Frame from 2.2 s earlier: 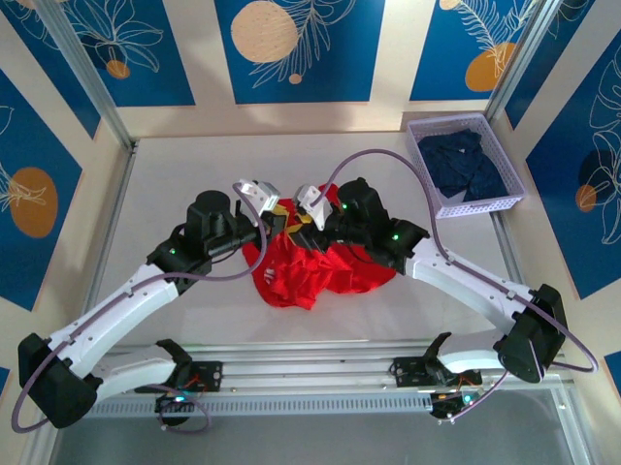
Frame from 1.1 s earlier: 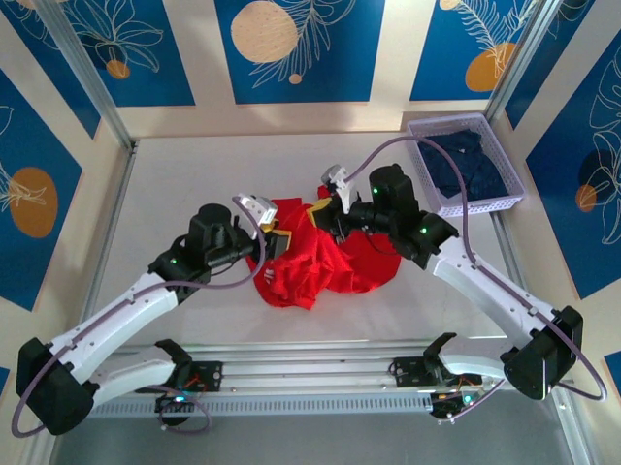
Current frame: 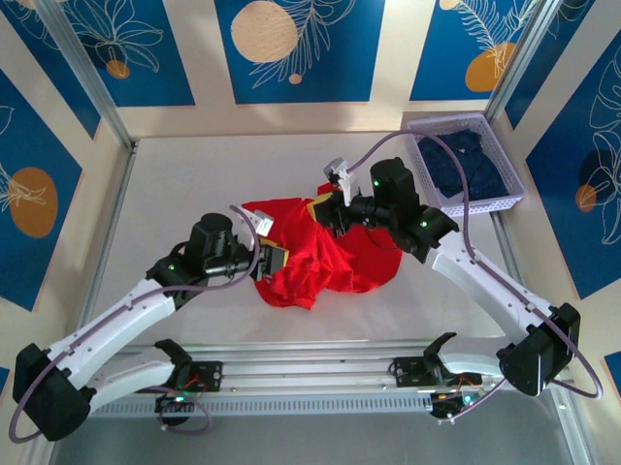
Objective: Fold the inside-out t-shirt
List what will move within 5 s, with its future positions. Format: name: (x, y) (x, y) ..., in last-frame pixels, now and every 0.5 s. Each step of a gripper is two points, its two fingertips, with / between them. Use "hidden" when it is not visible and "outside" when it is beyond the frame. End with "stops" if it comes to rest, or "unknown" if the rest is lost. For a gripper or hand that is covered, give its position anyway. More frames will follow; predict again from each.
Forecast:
robot's left gripper: (280, 248)/(287, 252) (280, 243)/(287, 248) (286, 241)/(286, 241) (267, 241)/(267, 241) (243, 233)/(243, 233) (250, 245)/(250, 245) (250, 244)/(264, 247) (270, 228)/(285, 240) (281, 211)/(299, 229) (292, 209)/(304, 221) (296, 221)/(301, 227)

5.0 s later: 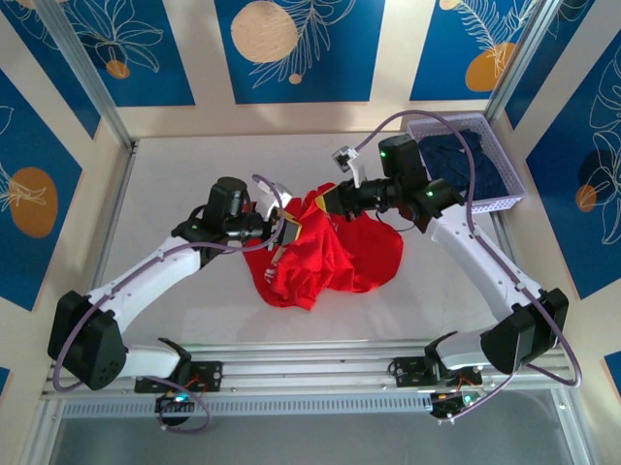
red t-shirt: (318, 245) (318, 244) (317, 244) (314, 244) (310, 243) (308, 242) (293, 219) (284, 205) (295, 224) stops
robot's left gripper: (296, 222)/(301, 227) (296, 225)/(300, 229) (288, 224)/(288, 224) (231, 216)/(231, 216) (217, 209)/(217, 209) (214, 209)/(214, 209) (167, 146)/(167, 146) (181, 188)/(181, 188) (195, 226)/(195, 226) stops
robot's right gripper: (318, 200)/(318, 200) (319, 198)/(319, 198) (320, 195)/(321, 194) (338, 210)/(354, 206) (343, 221)/(361, 220) (347, 211)/(351, 210) (401, 143)/(401, 143) (387, 219)/(395, 221) (347, 213)/(361, 212) (364, 221)/(379, 221) (362, 244)/(380, 241)

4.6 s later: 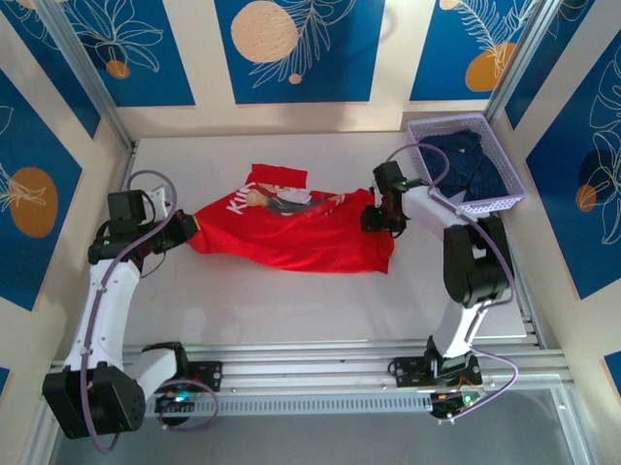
red t-shirt: (296, 224) (296, 224) (297, 223) (297, 223) (297, 223) (291, 209) (283, 191) (275, 173) (287, 171) (299, 170) (291, 179)
robot's left gripper: (196, 224)/(196, 224) (196, 223)/(196, 223) (196, 223)/(196, 223) (196, 223)/(196, 223) (196, 224)/(196, 224) (195, 223)/(195, 223) (178, 198)/(178, 198) (96, 109)/(96, 109) (49, 71)/(49, 71) (111, 40)/(111, 40) (33, 41)/(33, 41)
robot's right gripper: (367, 227)/(382, 227) (364, 244)/(382, 241) (376, 241)/(391, 238) (383, 239)/(388, 237) (380, 244)/(386, 244) (384, 235)/(384, 235) (385, 190)/(385, 190) (442, 128)/(442, 128) (473, 132)/(474, 132) (455, 89)/(456, 89) (491, 94)/(492, 94)

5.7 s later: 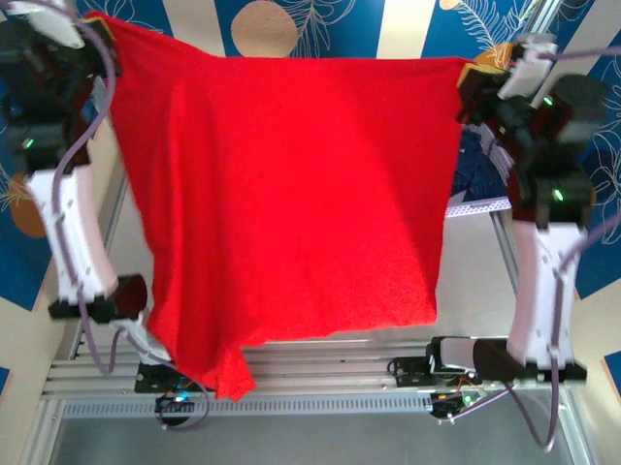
red t-shirt: (280, 193) (267, 214) (256, 231) (260, 230) (274, 229) (277, 229) (282, 228) (288, 228) stops
robot's left gripper: (95, 21)/(95, 21) (177, 113)/(193, 108) (184, 159)/(200, 147) (202, 233)/(217, 219) (207, 241)/(224, 231) (209, 252)/(228, 243) (207, 288)/(226, 277) (205, 306)/(225, 294) (201, 303)/(222, 292) (206, 289)/(226, 277) (215, 216)/(233, 206)
robot's right gripper: (470, 67)/(470, 67) (386, 113)/(397, 115) (326, 206)/(338, 207) (353, 232)/(364, 236) (384, 216)/(396, 220) (367, 246)/(381, 250) (384, 273)/(396, 278) (398, 267)/(408, 270) (405, 264)/(415, 267) (361, 237)/(375, 240) (353, 233)/(366, 236)

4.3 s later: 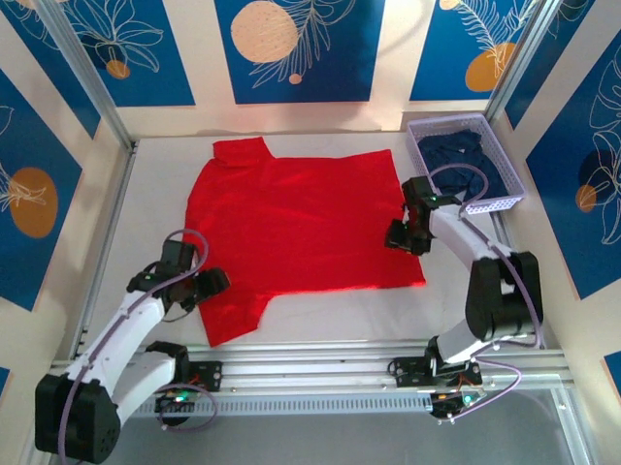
robot's left gripper: (204, 296)/(224, 284) (213, 238)/(232, 228) (216, 195)/(234, 186) (223, 183)/(240, 175) (225, 180)/(242, 172) (208, 201)/(227, 190) (213, 257)/(234, 249) (207, 329)/(226, 323) (214, 334)/(223, 331) (219, 321)/(219, 321) (221, 313)/(221, 313)
robot's right gripper: (391, 246)/(405, 249) (355, 234)/(368, 237) (354, 232)/(367, 235) (360, 231)/(373, 235) (365, 232)/(378, 236) (355, 239)/(369, 242) (356, 248)/(370, 251) (350, 245)/(363, 248) (353, 242)/(367, 245) (390, 249)/(404, 256) (409, 281)/(423, 289)

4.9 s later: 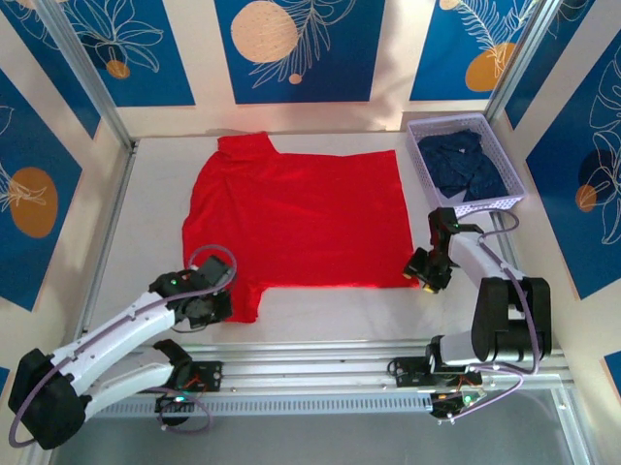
red t-shirt: (290, 224) (292, 222) (293, 220) (295, 208) (295, 203) (295, 200) stops
robot's left gripper: (221, 313)/(221, 313) (223, 311)/(223, 311) (205, 284)/(205, 284) (204, 249)/(204, 249) (200, 217)/(200, 217) (198, 207)/(198, 207) (202, 198)/(202, 198) (207, 188)/(214, 184) (213, 219)/(228, 209) (230, 228)/(244, 221) (239, 224)/(242, 222)
robot's right gripper: (409, 276)/(424, 285) (412, 285)/(416, 287) (416, 273)/(417, 274) (412, 242)/(413, 242) (410, 229)/(410, 229) (409, 216)/(409, 216) (405, 211)/(406, 212) (399, 194)/(407, 199) (371, 204)/(384, 210) stops

